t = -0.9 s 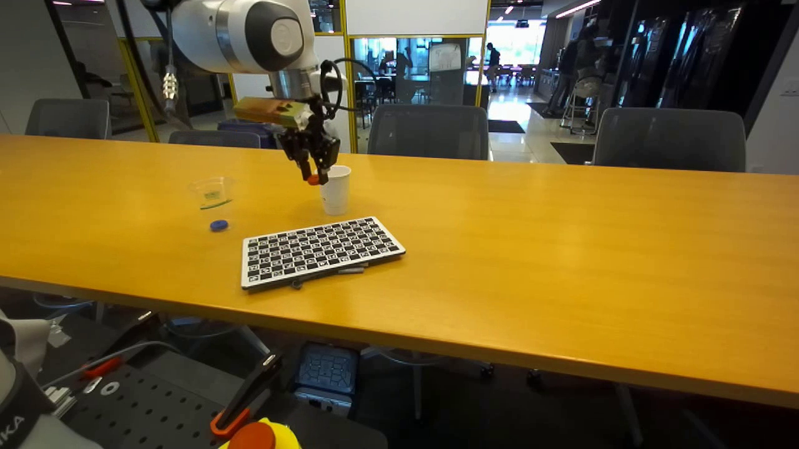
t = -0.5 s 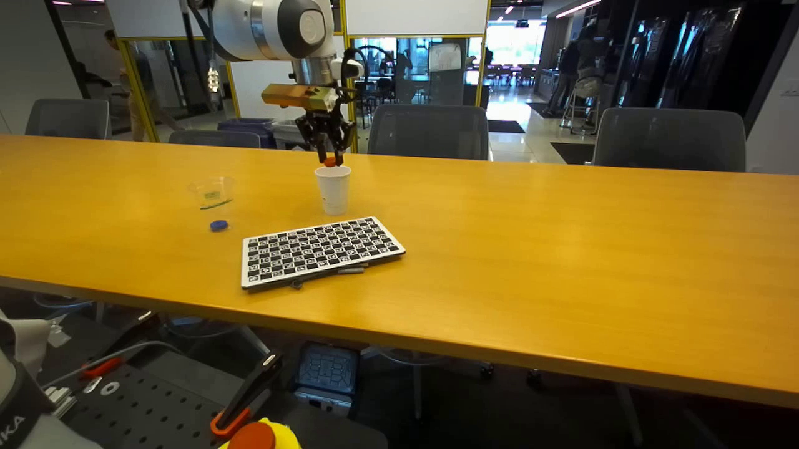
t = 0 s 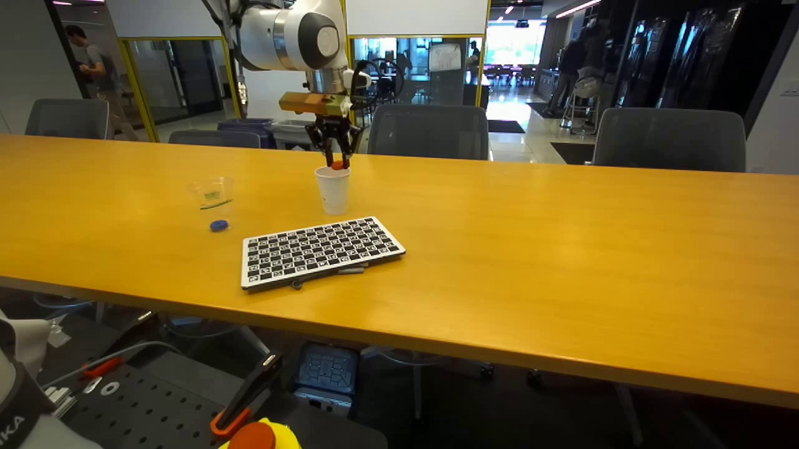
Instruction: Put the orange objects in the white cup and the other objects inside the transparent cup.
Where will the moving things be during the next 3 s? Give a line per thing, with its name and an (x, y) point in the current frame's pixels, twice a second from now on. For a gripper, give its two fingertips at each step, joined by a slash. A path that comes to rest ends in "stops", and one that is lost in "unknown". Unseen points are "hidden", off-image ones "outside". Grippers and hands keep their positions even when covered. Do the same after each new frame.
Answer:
gripper: (346, 167)/(332, 165) (346, 168)/(332, 166) (347, 168)/(326, 166) (350, 157)/(317, 154) (322, 150)/(282, 147) (288, 150)/(238, 148) (249, 121)/(189, 115)

